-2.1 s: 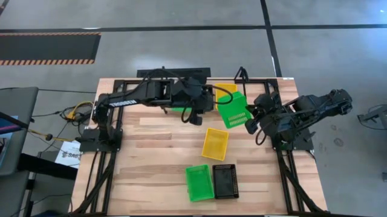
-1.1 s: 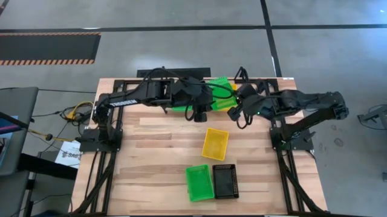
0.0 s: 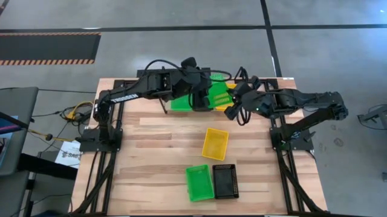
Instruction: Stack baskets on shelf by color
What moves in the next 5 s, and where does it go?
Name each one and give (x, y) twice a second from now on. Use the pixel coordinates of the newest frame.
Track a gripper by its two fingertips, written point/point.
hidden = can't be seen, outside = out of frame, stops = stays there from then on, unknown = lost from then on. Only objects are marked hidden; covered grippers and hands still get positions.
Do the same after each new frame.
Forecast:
green plastic basket: (218, 92) (213, 95) (202, 102) (190, 99) (182, 90) (182, 92) (180, 89) (182, 94) stops
robot's left gripper: (209, 74)/(212, 83) (207, 77)/(207, 78) (204, 81)/(204, 81) (187, 87)/(187, 87) (179, 74)/(179, 74) (181, 82)/(181, 82) (180, 79)/(180, 79) (181, 84)/(181, 84) (180, 85)/(180, 85) (180, 83)/(180, 86) (183, 82)/(184, 86)
robot's right gripper: (226, 90)/(226, 90) (223, 92)/(223, 92) (217, 86)/(222, 79) (233, 86)/(239, 74) (253, 97)/(255, 84) (253, 103)/(253, 90) (252, 105)/(253, 92) (252, 104)/(253, 92) (253, 104)/(253, 91) (253, 105)/(253, 92) (251, 107)/(251, 94)

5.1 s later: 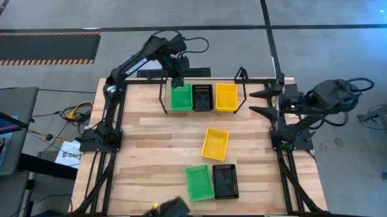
yellow plastic basket: (215, 144) (215, 144) (215, 144) (215, 144) (215, 145) (215, 145) (215, 145) (216, 145) (219, 145) (216, 138) (206, 140)
robot's left gripper: (182, 83)/(183, 87) (189, 104)/(189, 110) (202, 130)/(201, 135) (207, 127)/(206, 132) (208, 131)/(206, 136) (201, 135)/(197, 139) (207, 141)/(202, 144) (206, 141)/(203, 142) (211, 141)/(208, 142) (207, 142)/(207, 142) (209, 134)/(209, 134)
robot's right gripper: (248, 107)/(249, 94) (236, 103)/(239, 93) (233, 97)/(236, 85) (262, 118)/(257, 102) (288, 134)/(279, 116) (289, 133)/(281, 116) (289, 133)/(280, 116) (287, 134)/(278, 117) (287, 134)/(277, 118) (287, 134)/(277, 118) (265, 123)/(261, 108)

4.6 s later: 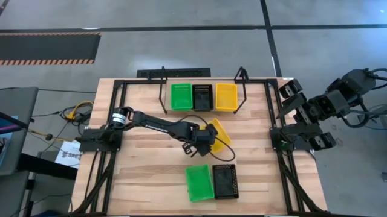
yellow plastic basket: (215, 136) (204, 141) (193, 147) (182, 153) (182, 153) (183, 150) (184, 148) (185, 145) (184, 115) (184, 86) (186, 71)
robot's left gripper: (206, 141)/(206, 141) (209, 132)/(209, 132) (198, 133)/(198, 133) (191, 141)/(191, 141) (190, 142)/(190, 142) (185, 139)/(184, 145) (187, 141)/(186, 146) (188, 137)/(188, 137) (192, 103)/(192, 103) (181, 73)/(181, 73) (177, 57)/(177, 57)
robot's right gripper: (287, 134)/(277, 118) (261, 118)/(258, 105) (262, 105)/(261, 94) (262, 107)/(260, 96) (262, 107)/(260, 96) (263, 112)/(261, 100) (263, 112)/(261, 101) (264, 113)/(261, 102) (257, 95)/(259, 86) (240, 92)/(244, 86) (219, 77)/(224, 73)

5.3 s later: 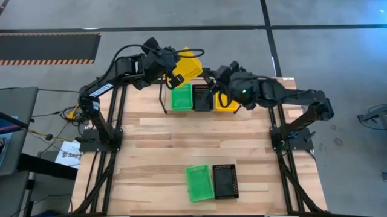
yellow plastic basket: (184, 68) (183, 71) (185, 75) (190, 76) (199, 74) (208, 72) (214, 75) (219, 79) (225, 84) (229, 87) (227, 93)
robot's left gripper: (175, 56)/(175, 56) (175, 59)/(175, 59) (180, 63)/(180, 63) (180, 66)/(180, 66) (192, 56)/(193, 56) (169, 40)/(175, 48) (158, 71)/(162, 78) (163, 76)/(168, 83) stops
robot's right gripper: (202, 73)/(206, 69) (201, 73)/(208, 65) (193, 74)/(201, 66) (198, 71)/(198, 70) (202, 71)/(202, 71) (209, 68)/(209, 68) (235, 73)/(235, 73) (236, 88)/(236, 88) (229, 79)/(229, 79) (233, 78)/(233, 78) (232, 85)/(232, 85)

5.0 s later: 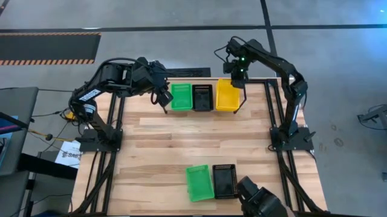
robot's left gripper: (164, 76)/(169, 83) (164, 76)/(168, 82) (164, 76)/(168, 82) (164, 77)/(169, 83) (164, 77)/(169, 83) (172, 89)/(176, 95) (190, 134)/(192, 140) (191, 151)/(194, 157) (191, 153)/(192, 159) (194, 157)/(195, 163) (190, 159)/(191, 167)
robot's right gripper: (232, 85)/(232, 85) (229, 86)/(229, 85) (229, 85)/(229, 84) (228, 87)/(229, 83) (232, 78)/(233, 72) (237, 87)/(239, 81) (245, 92)/(246, 86) (242, 92)/(243, 86) (235, 87)/(236, 79) (245, 82)/(245, 73) (245, 84)/(245, 75)

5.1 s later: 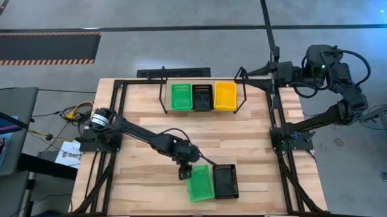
green plastic basket: (200, 183) (200, 183) (200, 181) (196, 159) (189, 115) (184, 88) (179, 87) (179, 90) (179, 94) stops
robot's left gripper: (191, 162)/(191, 170) (193, 165)/(194, 173) (193, 169)/(193, 172) (193, 155)/(193, 155) (178, 99)/(178, 99) (177, 70)/(177, 70) (176, 77)/(176, 77) (176, 80)/(176, 80) (177, 84)/(177, 84) stops
robot's right gripper: (245, 83)/(245, 75) (245, 84)/(245, 75) (245, 84)/(245, 75) (245, 84)/(245, 75) (243, 84)/(243, 76) (236, 85)/(236, 77) (225, 85)/(225, 77) stops

